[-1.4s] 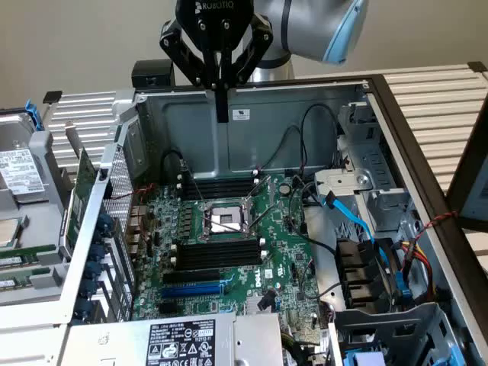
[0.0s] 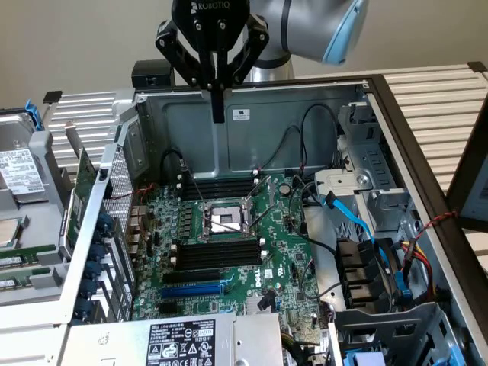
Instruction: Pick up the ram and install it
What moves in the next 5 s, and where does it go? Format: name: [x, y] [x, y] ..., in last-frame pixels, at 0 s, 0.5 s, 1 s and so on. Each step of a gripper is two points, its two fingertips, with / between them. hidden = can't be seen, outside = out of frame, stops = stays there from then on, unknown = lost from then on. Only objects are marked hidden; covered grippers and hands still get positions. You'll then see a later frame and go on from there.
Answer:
black Robotiq gripper: [216, 123]/[222, 123] [198, 124]/[204, 124] [181, 126]/[187, 126] [163, 128]/[169, 128] [147, 130]/[153, 130] [138, 133]/[144, 133] [122, 137]/[128, 137] [102, 140]/[108, 140] [83, 142]/[89, 142] [64, 144]/[70, 144] [45, 146]/[51, 146]

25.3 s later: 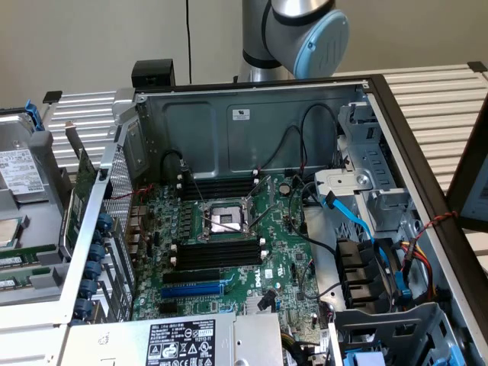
black Robotiq gripper: outside outside outside [1, 207]/[0, 227] [2, 214]/[0, 234] [4, 223]/[0, 243] [6, 231]/[0, 252] [9, 236]/[2, 258] [12, 242]/[3, 264] [14, 246]/[5, 268] [16, 249]/[7, 271]

